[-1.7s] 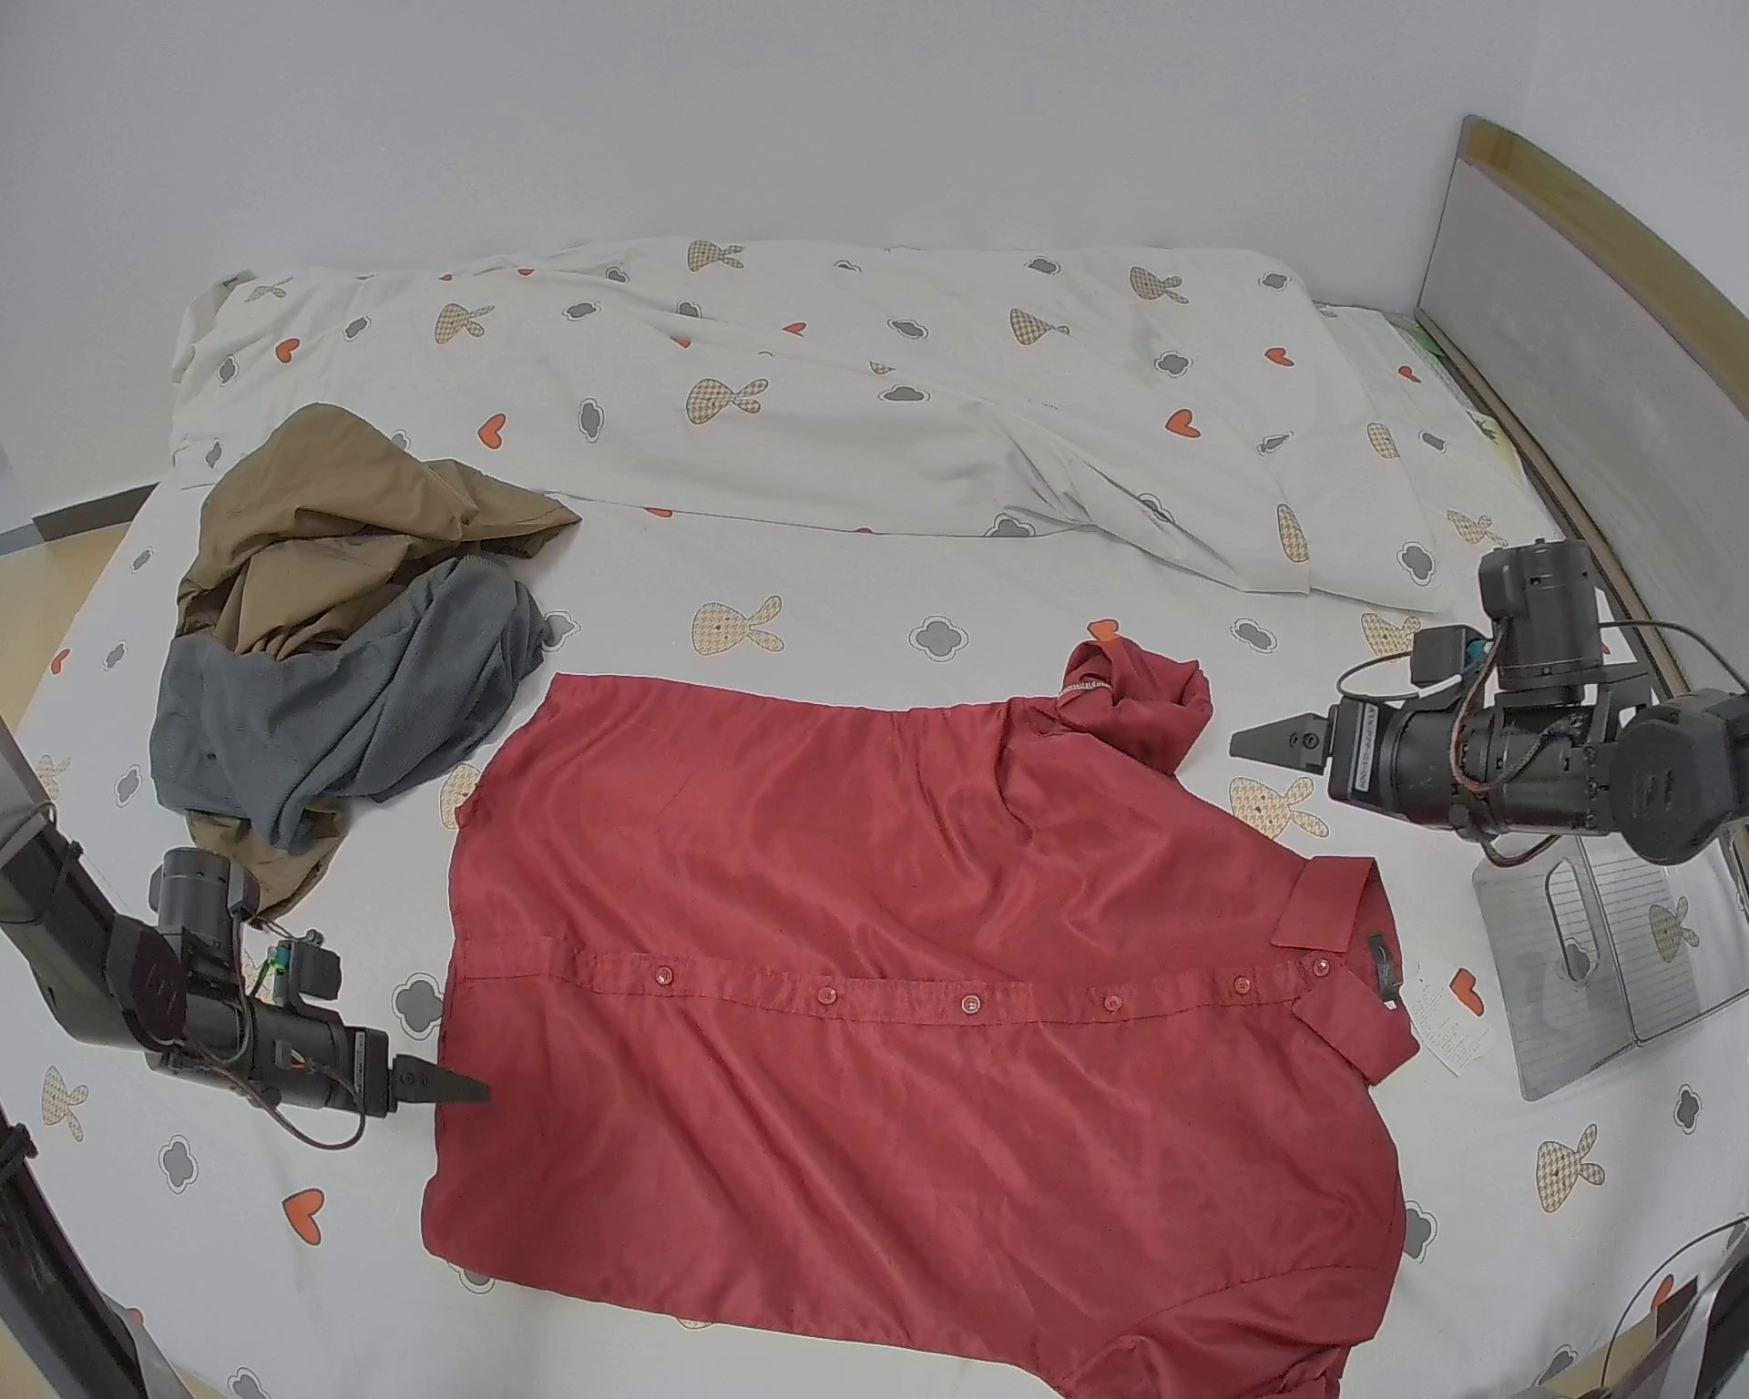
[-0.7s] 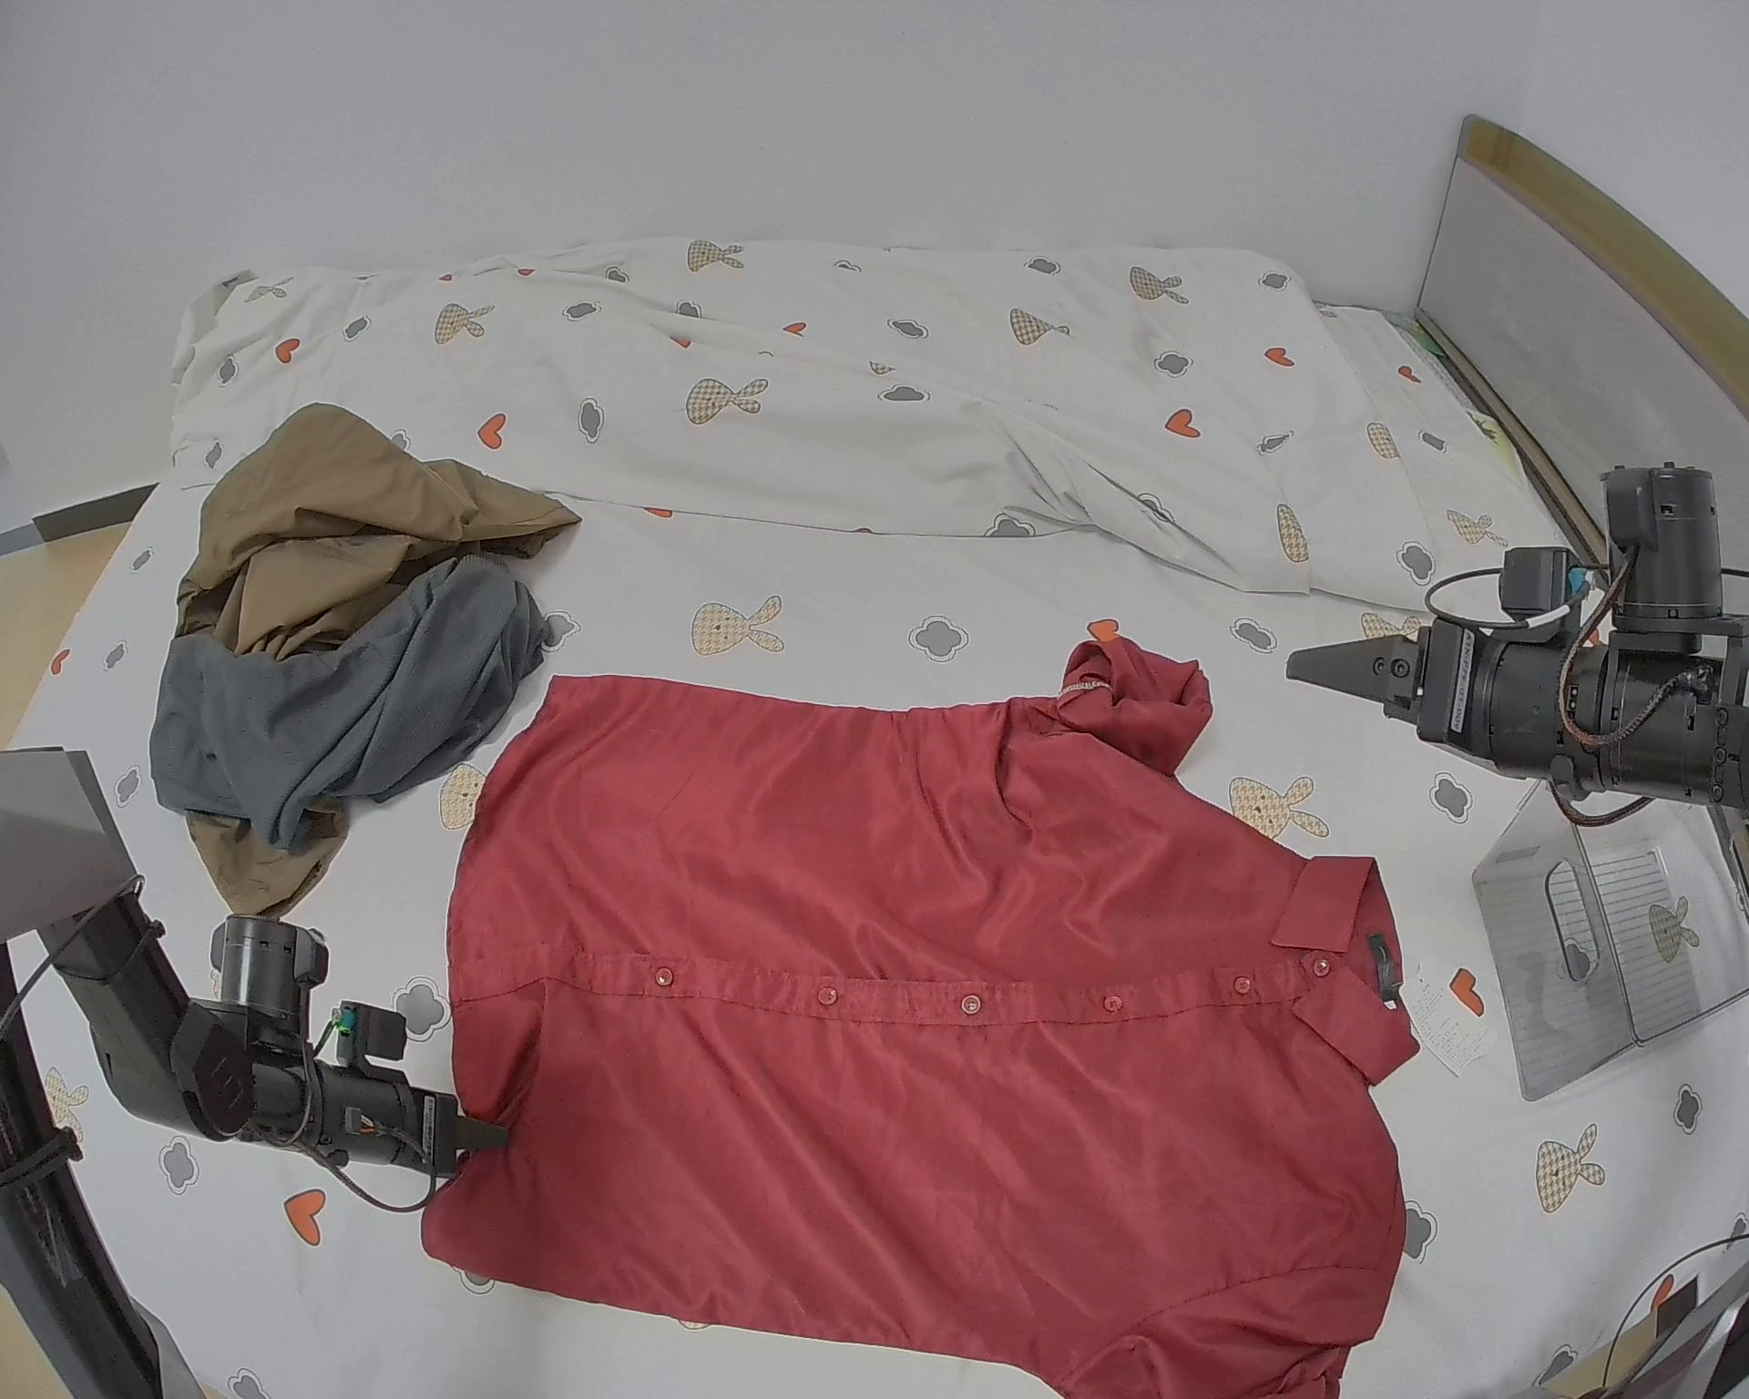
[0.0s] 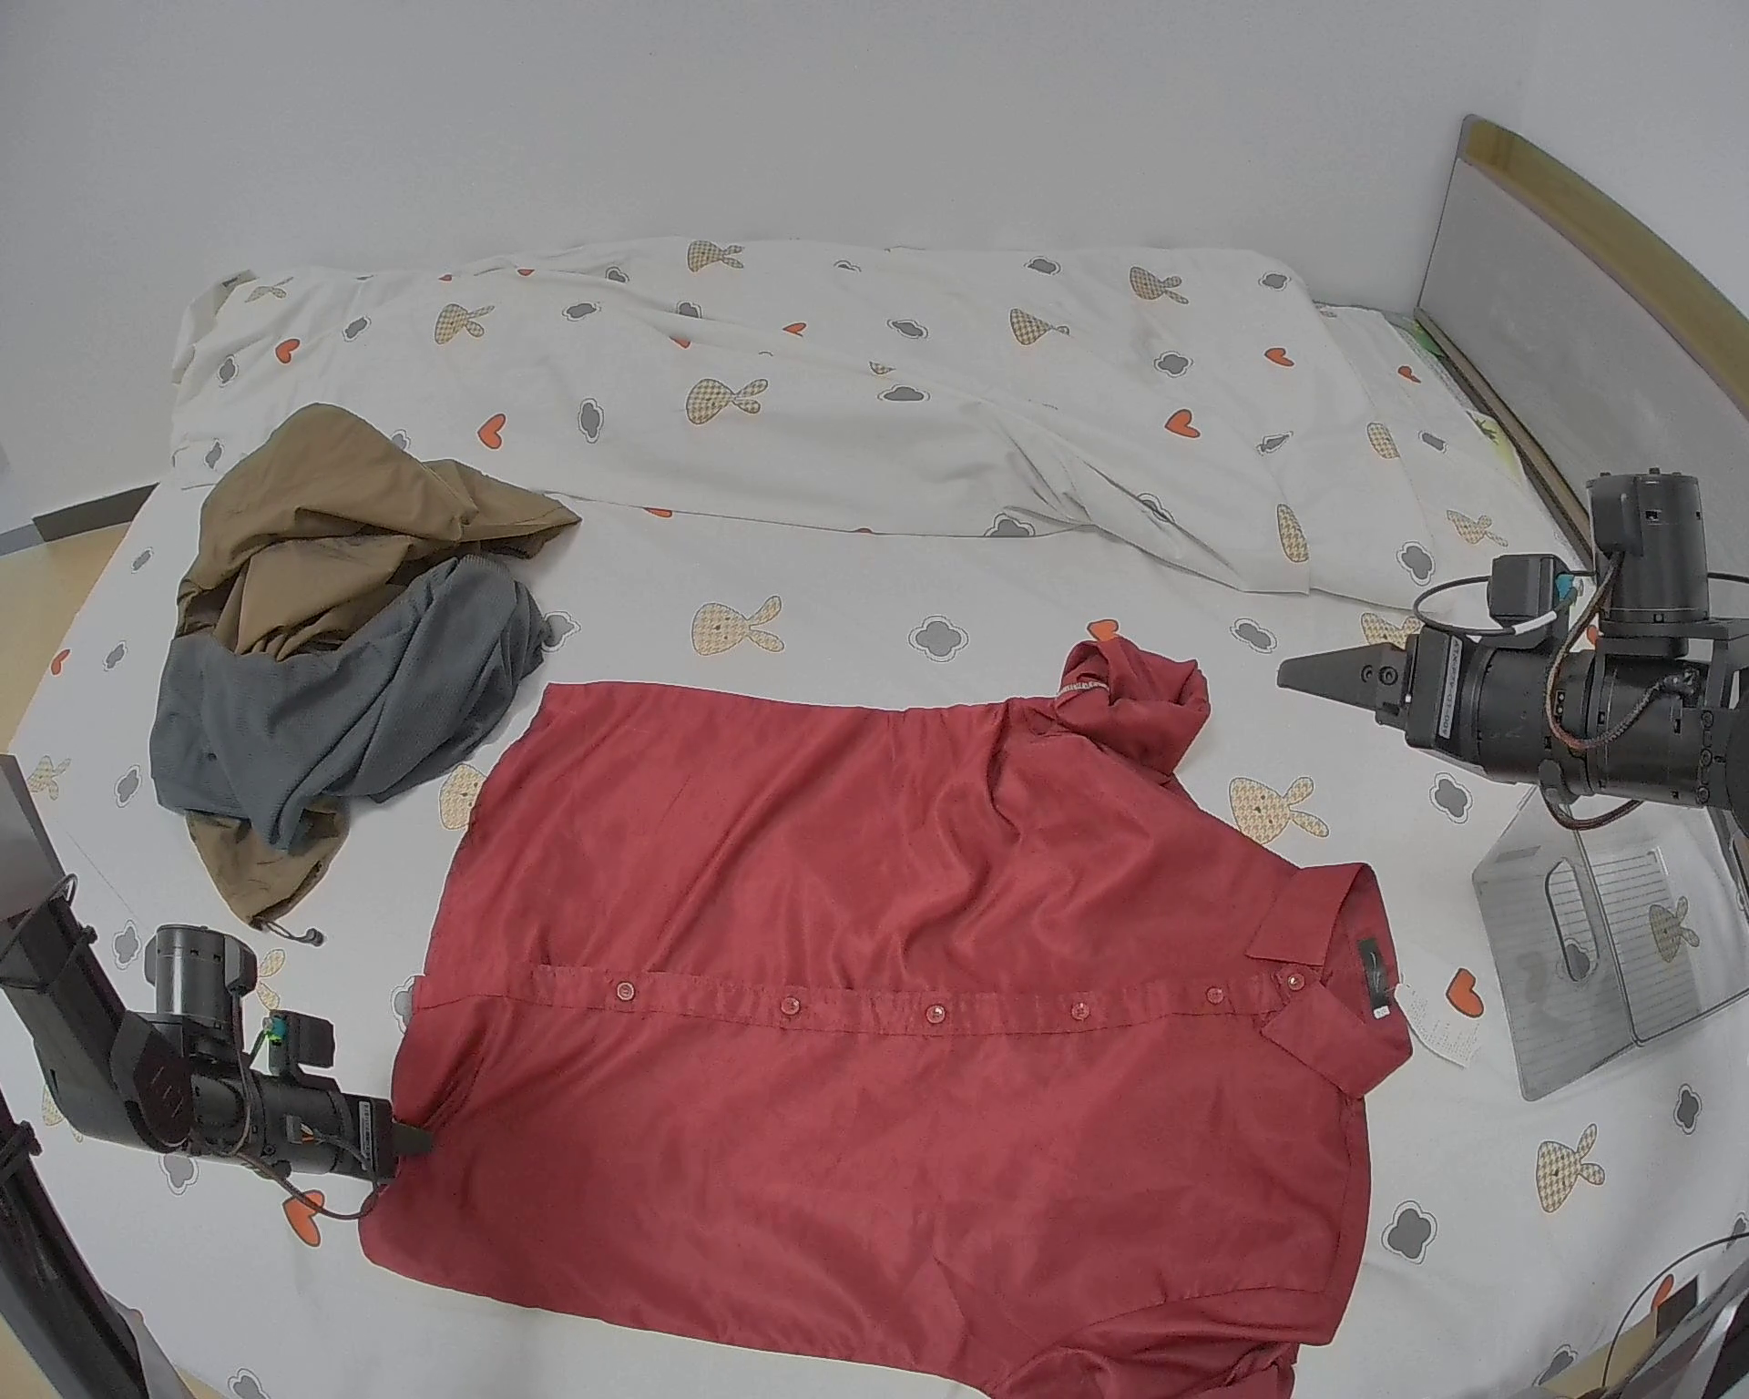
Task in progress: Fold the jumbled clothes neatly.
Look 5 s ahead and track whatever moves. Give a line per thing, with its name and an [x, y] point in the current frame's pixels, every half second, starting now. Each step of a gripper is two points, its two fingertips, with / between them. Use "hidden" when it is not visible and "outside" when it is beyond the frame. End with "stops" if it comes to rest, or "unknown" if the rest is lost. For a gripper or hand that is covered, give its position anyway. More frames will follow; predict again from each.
robot's left gripper: [430, 1128]/[434, 1129] [370, 1095]/[460, 1099] [306, 1002]/[387, 968] [291, 893]/[356, 857] [292, 894]/[357, 861] [293, 900]/[358, 869] [294, 903]/[359, 873] [302, 911]/[368, 883] [316, 917]/[382, 895] stops
robot's right gripper: [1289, 661]/[1387, 704] [1251, 653]/[1351, 696] [1175, 659]/[1260, 716] [1149, 652]/[1213, 726] [1154, 658]/[1218, 728] [1178, 706]/[1184, 712] [1204, 625]/[1208, 630] [1244, 598]/[1248, 602] [1219, 608]/[1270, 645] [1234, 660]/[1303, 705] [1208, 715]/[1278, 757]

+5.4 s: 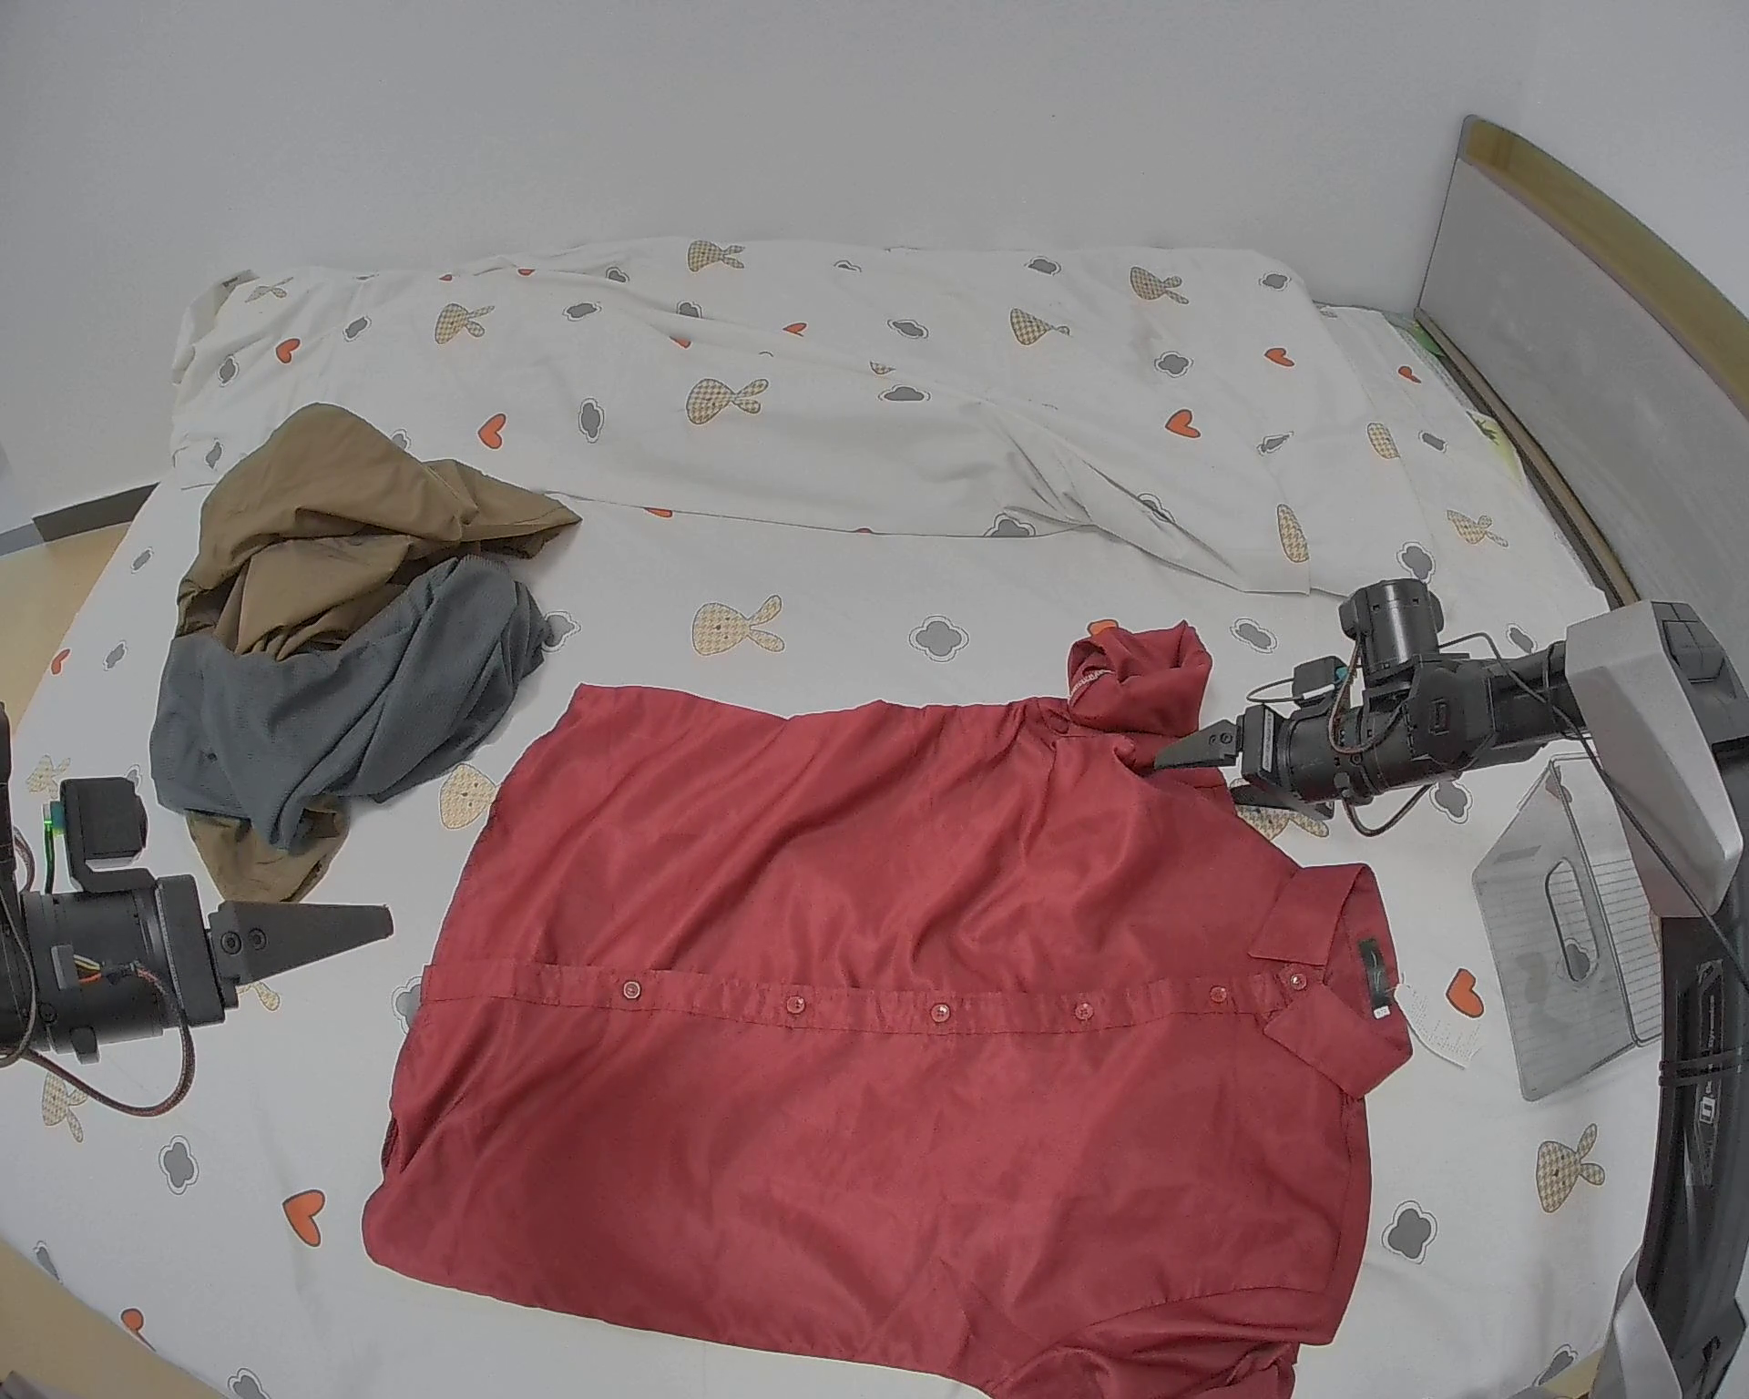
robot's right gripper: [1165, 749]/[1238, 788] [1202, 779]/[1209, 783] [1256, 725]/[1261, 728] [1311, 697]/[1315, 700] [1291, 684]/[1336, 715] [1282, 754]/[1350, 795] [1316, 799]/[1322, 802] [1341, 801]/[1345, 803] [1380, 805]/[1384, 807] [1361, 769]/[1407, 796] [1386, 759]/[1456, 795]

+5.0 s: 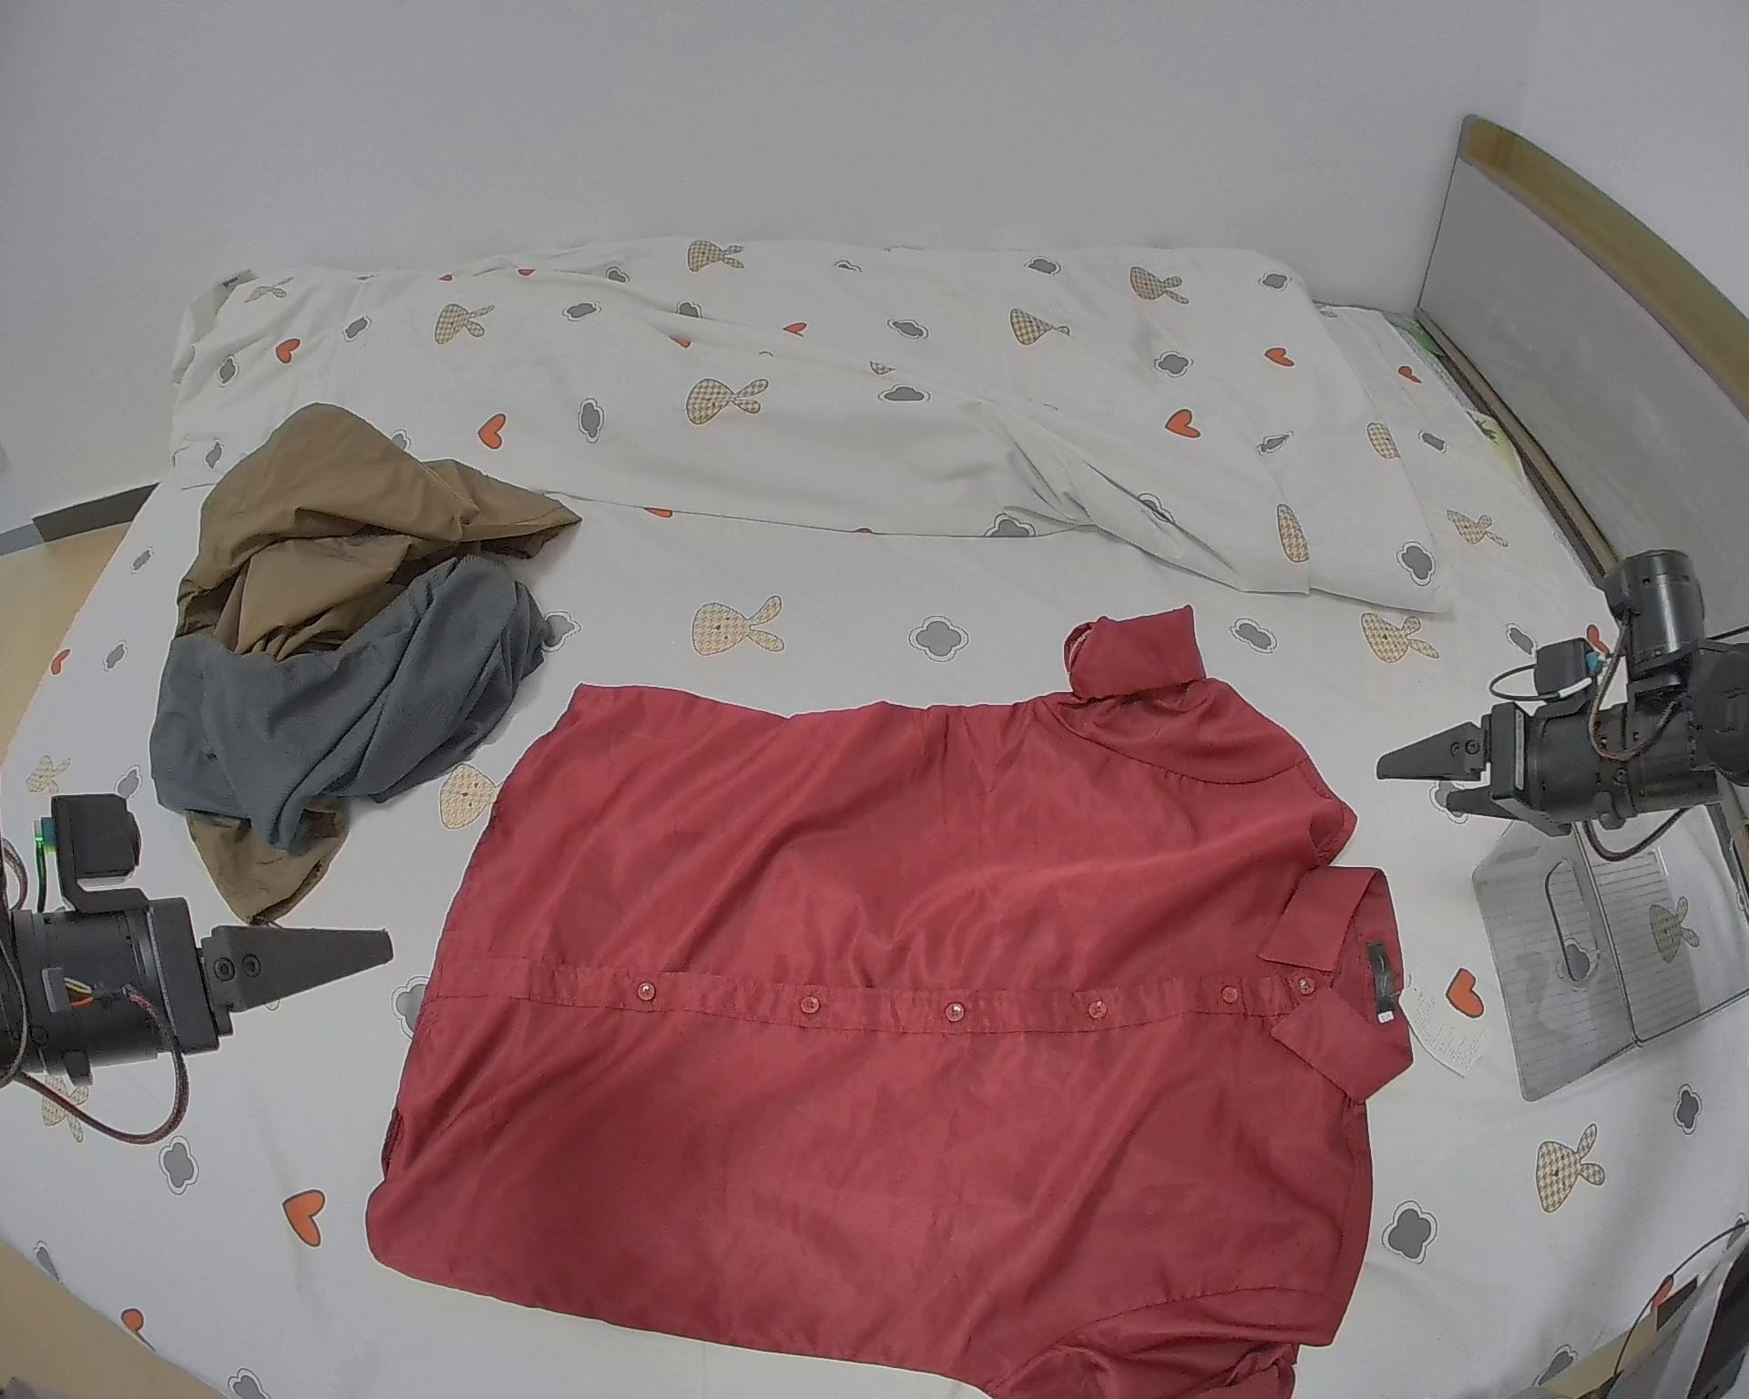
red button-up shirt: [924, 1022] [924, 1019] [925, 988] [926, 958] [926, 945] stops
robot's left gripper: [319, 945]/[385, 931] [345, 1021]/[419, 1006] [364, 1074]/[442, 1071] [338, 1080]/[466, 1133] [377, 1120]/[517, 1208] [376, 1125]/[516, 1214] [375, 1130]/[514, 1219] stops
robot's right gripper: [1386, 759]/[1456, 795] [1416, 973]/[1498, 935] [1379, 1205]/[1486, 1084] [1313, 1291]/[1420, 1139] outside/[1282, 1266] outside/[1252, 1281] [1203, 1366]/[1287, 1230] [1204, 1310]/[1299, 1177] [1198, 1260]/[1301, 1129] [1204, 1247]/[1311, 1114] [1185, 1279]/[1284, 1151]

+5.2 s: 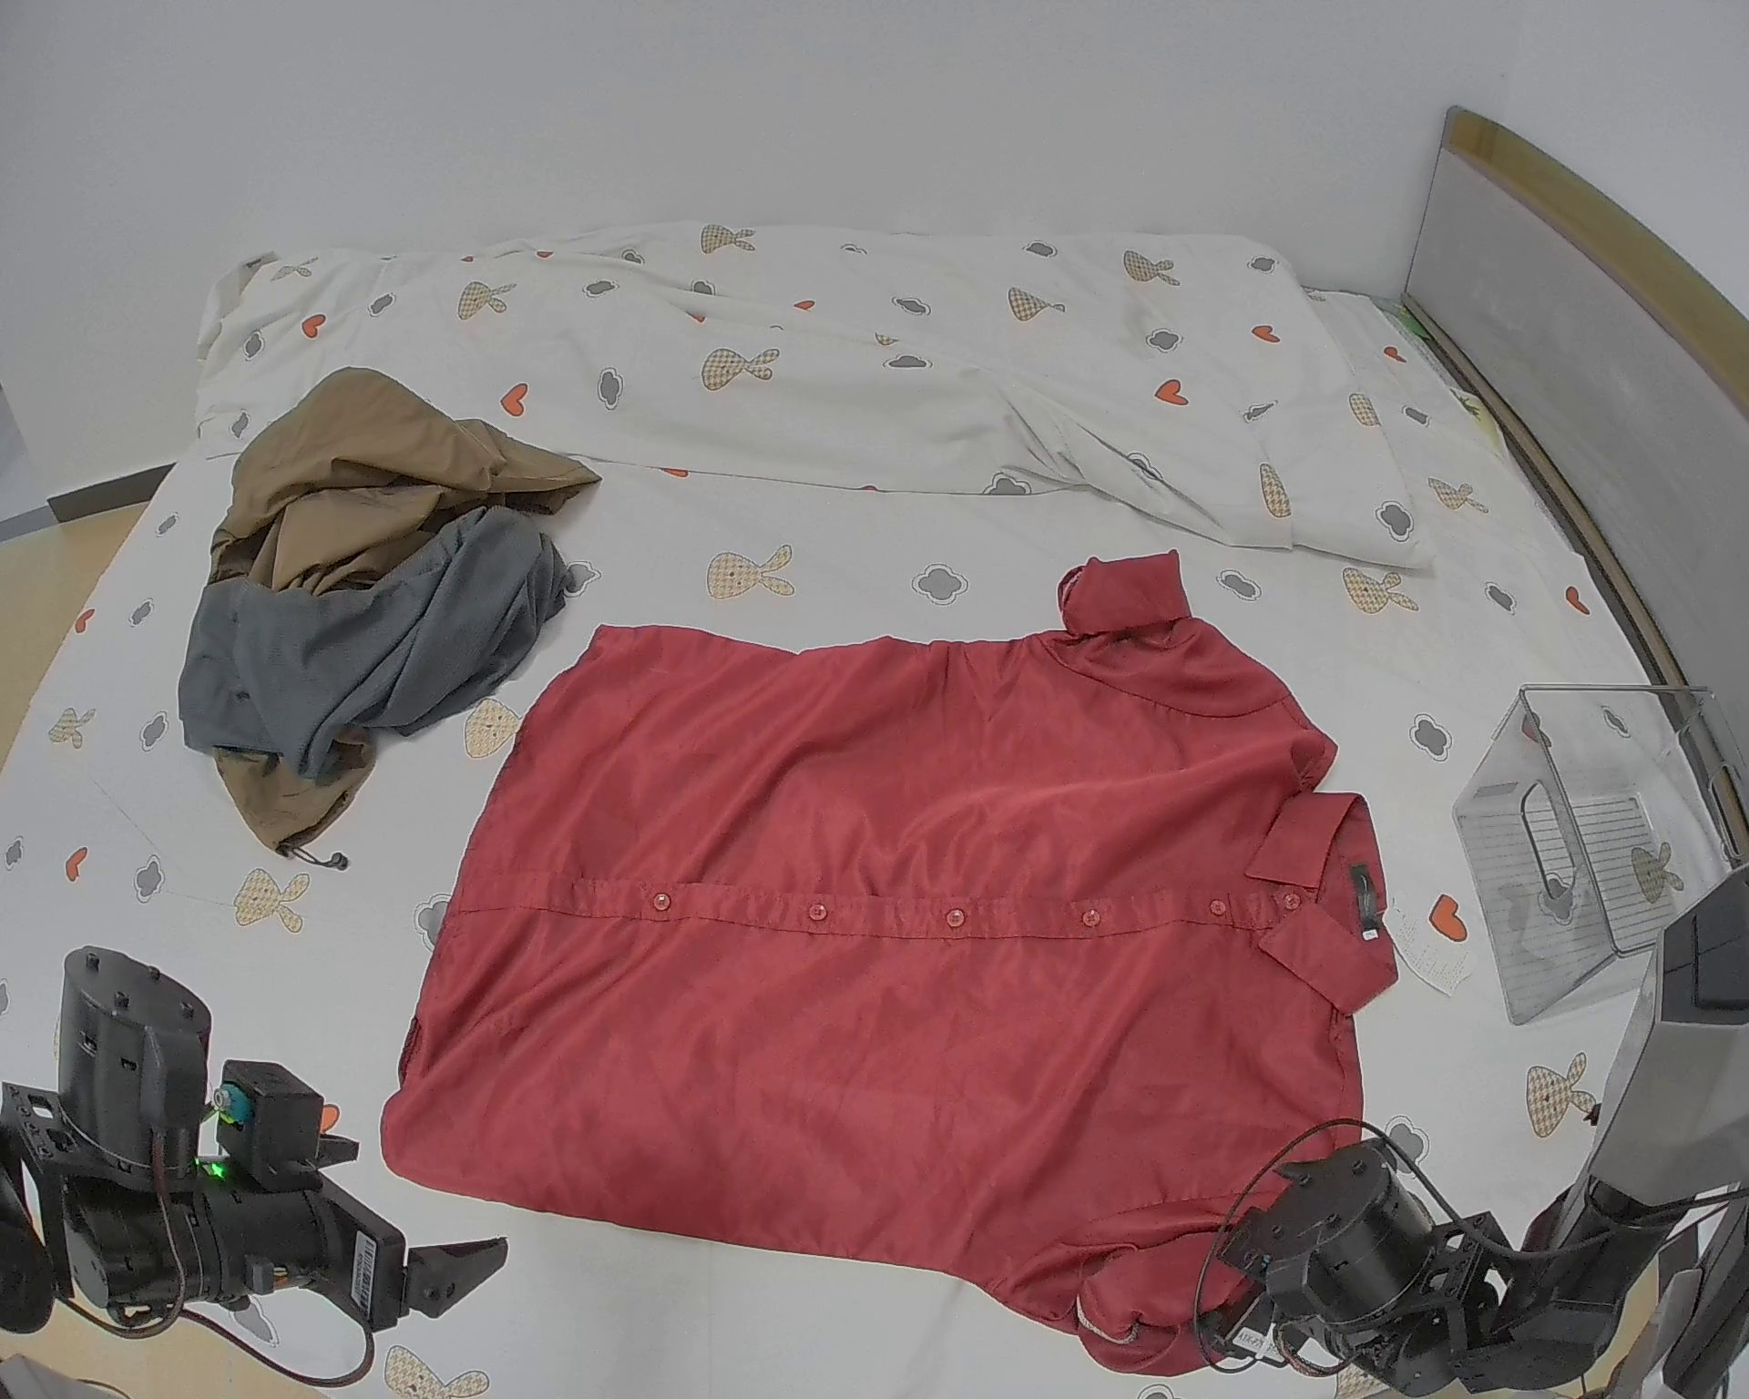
red button-up shirt: [926, 943] [926, 942] [926, 935] [926, 921] [924, 907] [924, 907] [924, 909] [927, 916] [932, 925] [936, 933] [944, 945]
robot's left gripper: [366, 1143]/[505, 1234] [387, 1133]/[517, 1248] [442, 1078]/[551, 1211] [517, 1078]/[611, 1203] [535, 1083]/[626, 1200] [524, 1053]/[619, 1166] [544, 1140]/[549, 1146] [533, 1173]/[538, 1178] [557, 1160]/[562, 1166] [572, 1177]/[576, 1182] [588, 1236]/[593, 1242]
robot's right gripper: [1191, 1282]/[1283, 1160] [1264, 1226]/[1271, 1217] [1255, 1144]/[1263, 1135] [1316, 1012]/[1325, 1005] [1335, 987]/[1344, 980] [1338, 992]/[1346, 985] [1351, 1018]/[1359, 1010] [1333, 1097]/[1341, 1089] [1344, 1147]/[1352, 1137] [1356, 1116]/[1364, 1106] [1355, 1099]/[1363, 1088]

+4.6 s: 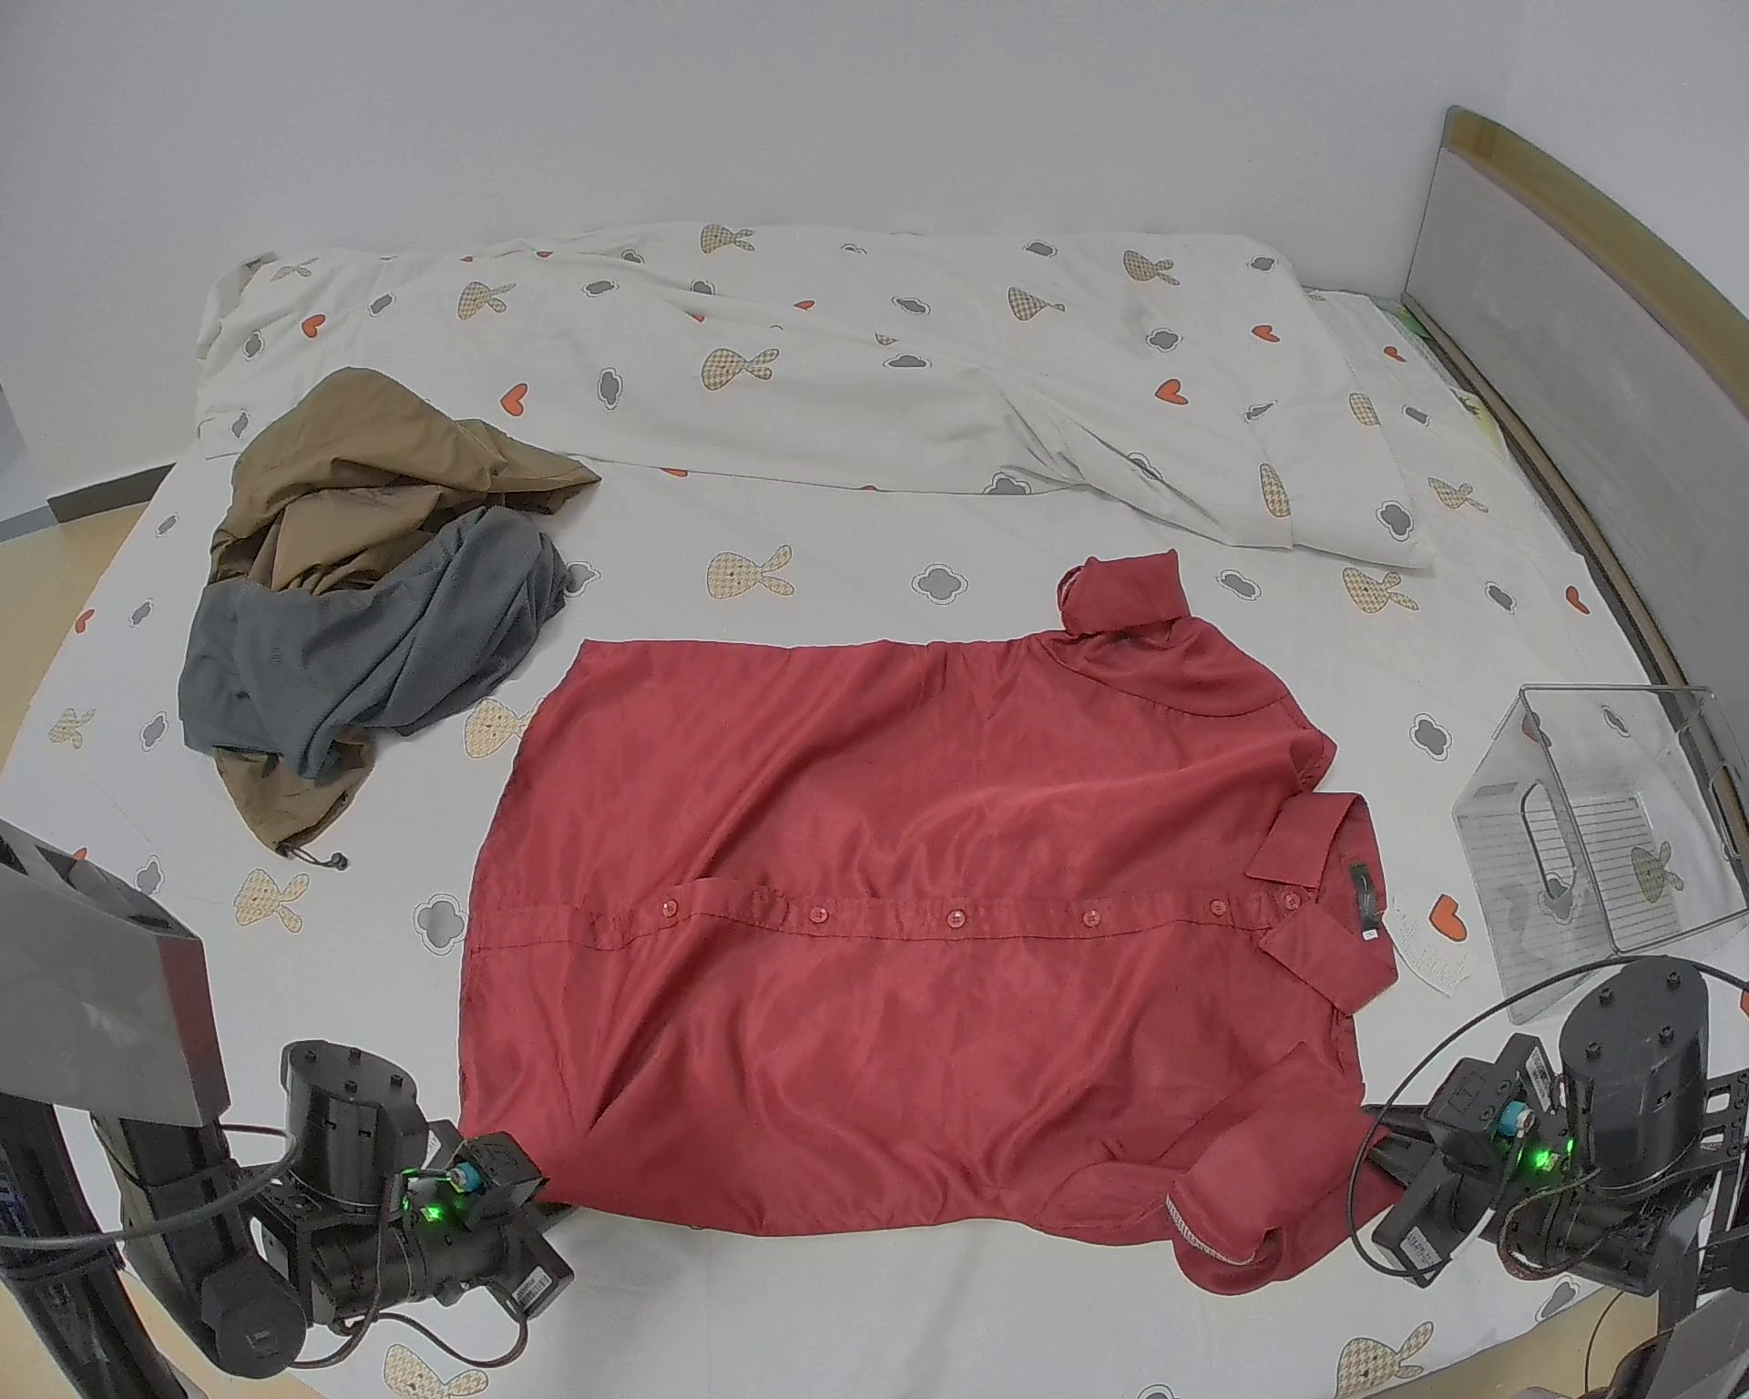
red button-up shirt: [937, 935] [946, 948] [951, 959] [956, 961] [957, 940] [952, 914] [947, 901] stops
robot's left gripper: [575, 1184]/[580, 1190] [589, 1248]/[594, 1253] [590, 1246]/[595, 1251] [582, 1259]/[586, 1265] [595, 1157]/[600, 1162] [592, 1053]/[597, 1057] [594, 1012]/[599, 1016] [544, 983]/[630, 1047] [498, 954]/[610, 1023] [441, 969]/[544, 944] [495, 970]/[546, 965]
robot's right gripper: [1355, 1114]/[1364, 1104] [1355, 1097]/[1363, 1087] [1373, 1167]/[1380, 1156] [1411, 1227]/[1417, 1215] [1432, 1135]/[1438, 1125] [1376, 966]/[1383, 958] [1350, 900]/[1358, 893] [1253, 838]/[1339, 790] [1254, 837]/[1378, 776] [1356, 853]/[1465, 805] [1422, 852]/[1521, 806]

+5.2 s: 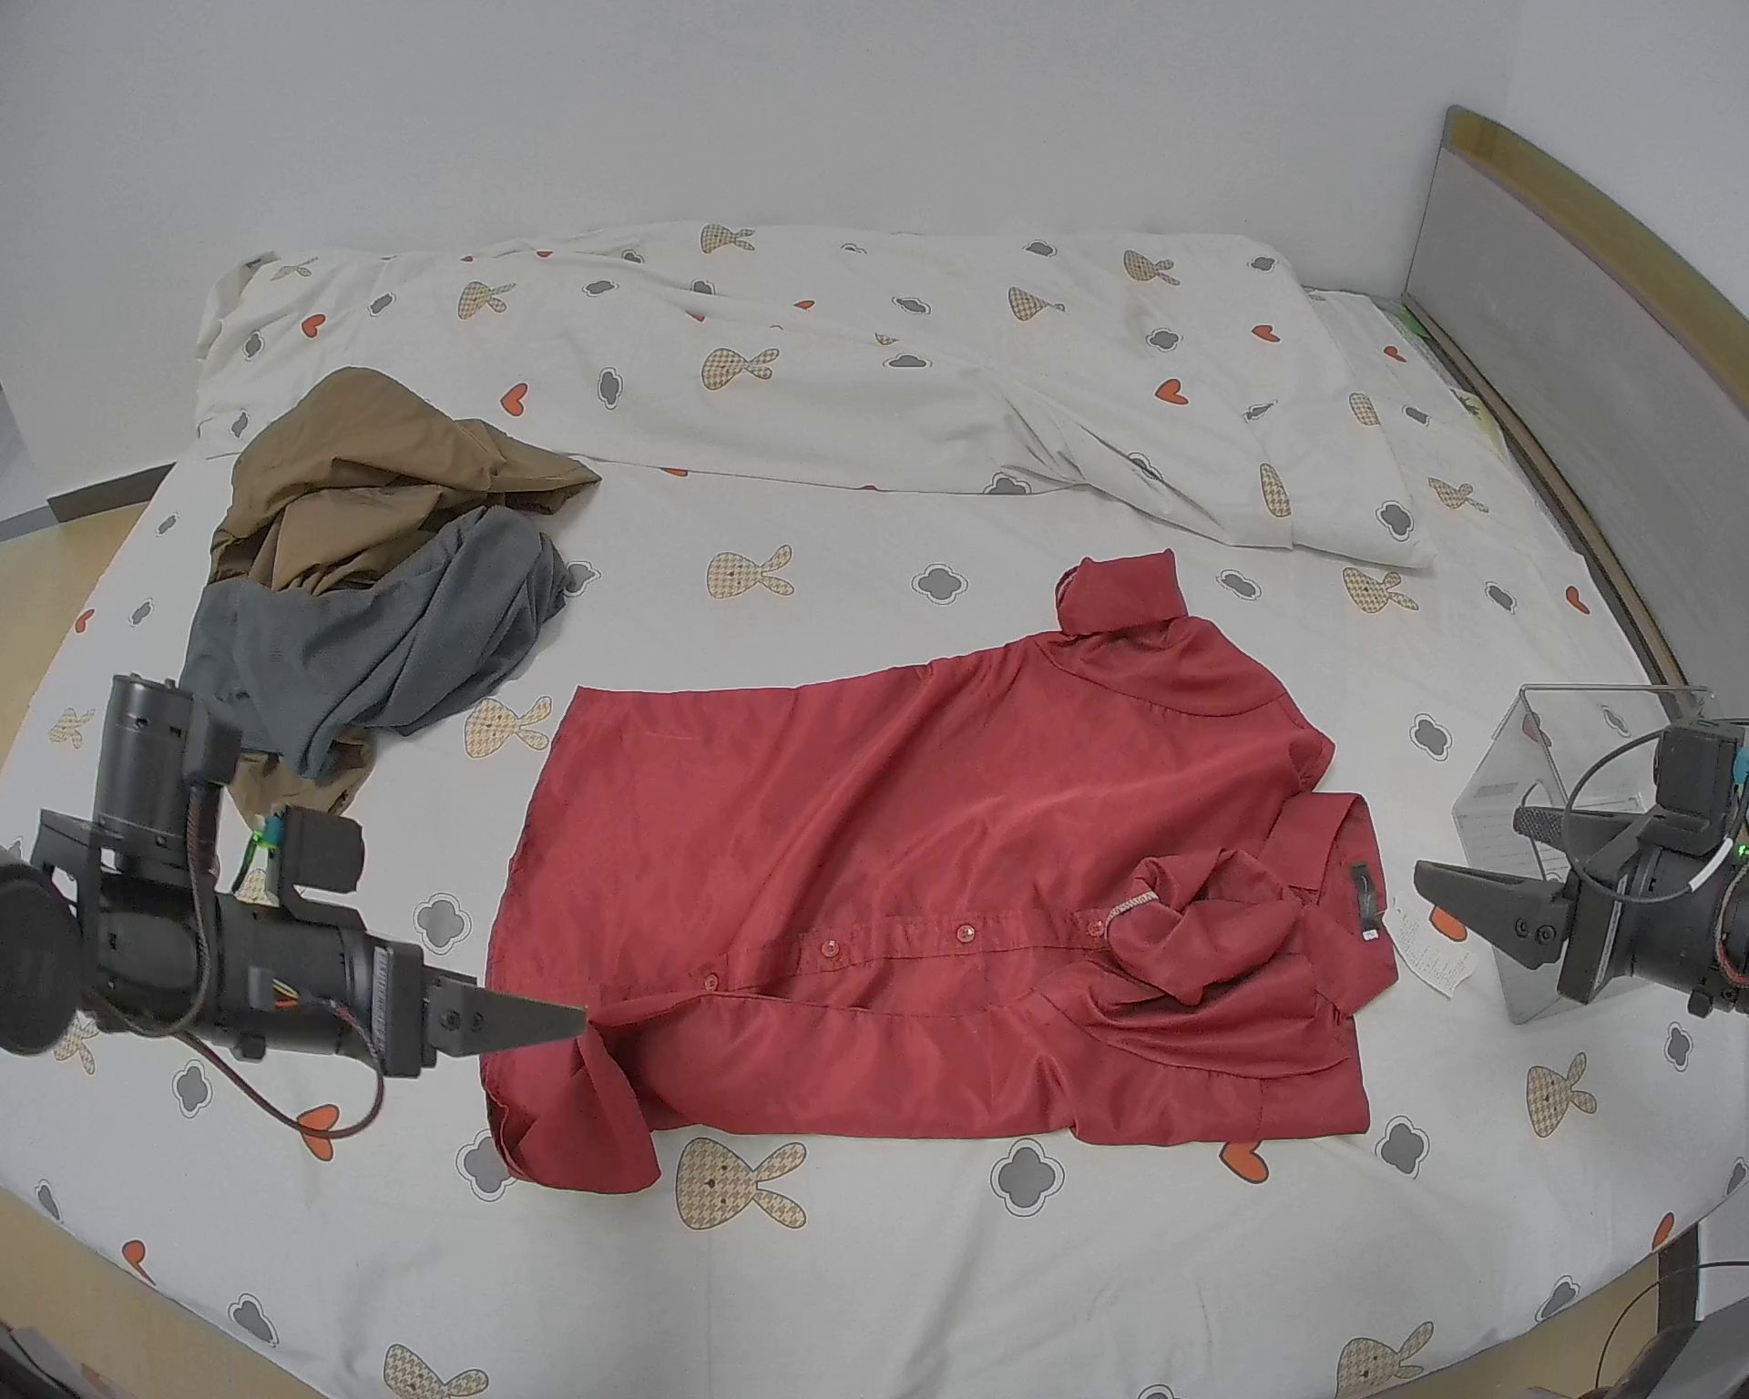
robot's left gripper: [483, 976]/[583, 1007] [449, 1040]/[583, 1110] [499, 1062]/[629, 1142] [505, 1051]/[647, 1128] [550, 1061]/[690, 1116] [446, 1024]/[576, 1079] [366, 962]/[490, 1005] [409, 971]/[526, 1017] [450, 995]/[552, 1029] [438, 927]/[498, 863] [411, 873]/[463, 813]
robot's right gripper: [1430, 858]/[1527, 811] [1450, 869]/[1543, 819] [1459, 868]/[1550, 818] [1459, 869]/[1550, 818] [1458, 873]/[1550, 822] [1458, 873]/[1549, 821] [1454, 878]/[1546, 826] [1449, 884]/[1542, 833] [1356, 968]/[1416, 936] [1295, 952]/[1352, 934] [1235, 979]/[1300, 963]

